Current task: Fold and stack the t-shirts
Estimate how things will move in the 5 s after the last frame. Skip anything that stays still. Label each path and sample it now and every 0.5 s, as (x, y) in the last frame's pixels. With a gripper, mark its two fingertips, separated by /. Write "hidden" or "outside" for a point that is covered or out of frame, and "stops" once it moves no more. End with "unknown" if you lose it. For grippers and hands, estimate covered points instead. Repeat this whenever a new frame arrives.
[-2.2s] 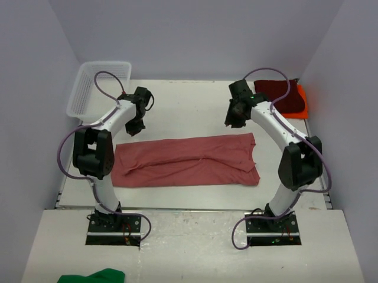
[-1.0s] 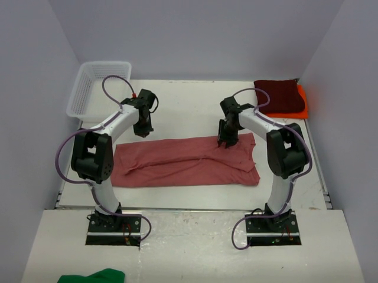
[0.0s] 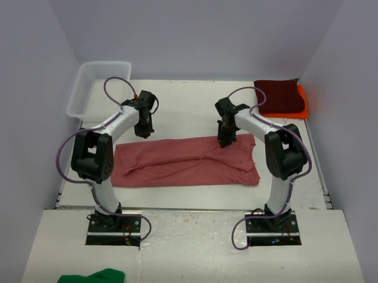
pink t-shirt: (186, 162) (186, 162) (186, 162) (186, 162) (186, 162) (187, 160) (192, 152) (180, 143) (171, 137) stops
robot's left gripper: (146, 137)/(146, 137) (146, 139)/(146, 139) (145, 139)/(145, 139) (169, 136)/(169, 136) (219, 141)/(219, 141) (232, 162)/(232, 162) (239, 145)/(239, 145) (203, 106)/(203, 106) (202, 97)/(203, 97) (174, 55)/(174, 55) (152, 93)/(152, 93)
robot's right gripper: (222, 147)/(222, 147) (223, 158)/(223, 158) (213, 183)/(217, 182) (222, 161)/(222, 161) (250, 133)/(250, 133) (258, 137)/(258, 137) (253, 142)/(253, 142) (249, 145)/(249, 145) (216, 157)/(223, 157) (186, 162)/(186, 162) (151, 171)/(151, 171)

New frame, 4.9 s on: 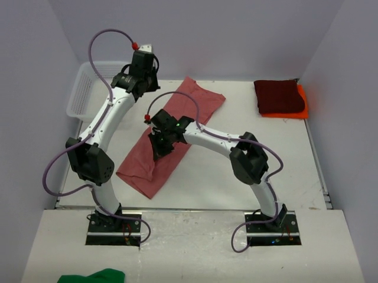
pink t-shirt: (171, 137) (171, 137) (177, 136) (186, 135) (193, 135) (195, 135) (194, 135) (193, 135) (193, 135) (191, 136) (188, 138)
robot's left gripper: (154, 85)/(154, 85) (150, 90)/(150, 90) (151, 103)/(151, 103) (158, 125)/(158, 125) (167, 154)/(168, 154) (171, 174)/(176, 175) (174, 183)/(179, 185) (171, 185)/(176, 187) (171, 185)/(171, 185) (163, 188)/(163, 188) (156, 192)/(156, 192)
robot's right gripper: (155, 160)/(155, 160) (157, 180)/(157, 180) (168, 182)/(168, 182) (194, 177)/(194, 177) (214, 173)/(214, 173) (212, 173)/(212, 173) (209, 173)/(209, 173) (207, 172)/(207, 172) stops

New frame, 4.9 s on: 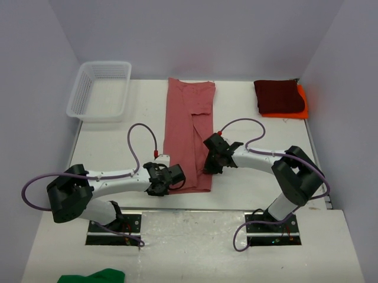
pink t-shirt: (188, 137) (189, 143) (189, 146) (189, 146) (189, 146) (194, 141) (194, 136) (192, 135) stops
robot's left gripper: (157, 192)/(157, 192) (153, 192)/(153, 192) (163, 177)/(163, 177) (175, 161)/(175, 161) (194, 151)/(194, 151) (196, 151)/(196, 151) (198, 142)/(198, 142) (192, 144)/(192, 144) (193, 140)/(193, 140) (192, 142)/(192, 142) (177, 141)/(180, 142)
robot's right gripper: (205, 172)/(205, 172) (202, 181)/(202, 181) (211, 188)/(212, 188) (218, 183)/(218, 183) (220, 184)/(220, 184) (221, 185)/(221, 185) (221, 185)/(221, 185) (214, 183)/(226, 185) (211, 186)/(218, 188) (209, 186)/(214, 187) (211, 187)/(211, 187)

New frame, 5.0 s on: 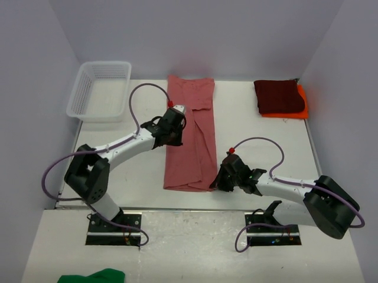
pink t-shirt: (190, 135) (191, 135) (192, 136) (192, 136) (191, 138) (191, 143) (191, 145) (191, 142) (191, 131) (191, 125) (192, 121)
robot's left gripper: (179, 141)/(181, 142) (161, 177)/(169, 176) (163, 187)/(172, 186) (167, 185)/(175, 184) (170, 187)/(170, 187) (163, 191)/(163, 191) (164, 193)/(164, 193) (165, 192)/(165, 192) (168, 168)/(168, 168) (172, 132)/(172, 132) (167, 124)/(167, 124)
robot's right gripper: (211, 187)/(211, 187) (212, 187)/(212, 187) (213, 188)/(213, 188) (213, 189)/(213, 189) (212, 190)/(212, 190) (216, 197)/(216, 197) (218, 197)/(218, 197) (216, 196)/(216, 196) (215, 171)/(215, 171) (215, 138)/(215, 138) (213, 124)/(213, 124)

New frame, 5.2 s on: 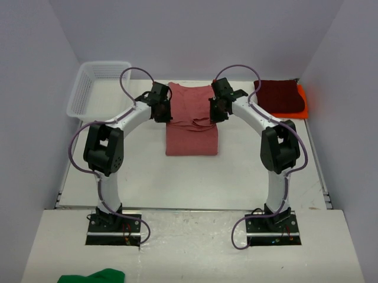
robot's left gripper: (169, 121)/(169, 121) (169, 112)/(176, 112) (174, 98)/(174, 98) (192, 132)/(192, 132) (195, 129)/(195, 129) (186, 116)/(186, 116) (184, 103)/(184, 103) (172, 120)/(172, 120) (171, 129)/(171, 129) (171, 135)/(171, 135) (168, 141)/(168, 141)
robot's right gripper: (212, 122)/(212, 122) (208, 116)/(215, 116) (223, 113)/(229, 113) (220, 142)/(220, 142) (210, 148)/(210, 148) (207, 148)/(207, 148) (209, 146)/(209, 146) (209, 129)/(209, 129) (209, 138)/(209, 138) (209, 142)/(209, 142) (209, 148)/(209, 148)

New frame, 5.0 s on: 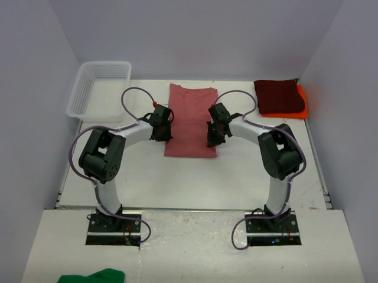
pink t-shirt: (192, 123) (189, 138) (190, 149) (191, 158) stops
robot's left gripper: (168, 140)/(168, 140) (169, 157)/(169, 157) (166, 172)/(166, 172) (163, 175)/(163, 175) (164, 168)/(164, 168) (167, 171)/(168, 171) (166, 174)/(167, 174) (159, 181)/(162, 181) (157, 193)/(164, 193) (160, 197)/(167, 197) (166, 198)/(167, 198)
robot's right gripper: (209, 146)/(209, 146) (210, 159)/(210, 159) (208, 177)/(208, 177) (210, 186)/(210, 186) (210, 178)/(222, 179) (216, 195)/(227, 197) (213, 196)/(221, 199) (213, 196)/(217, 198) stops

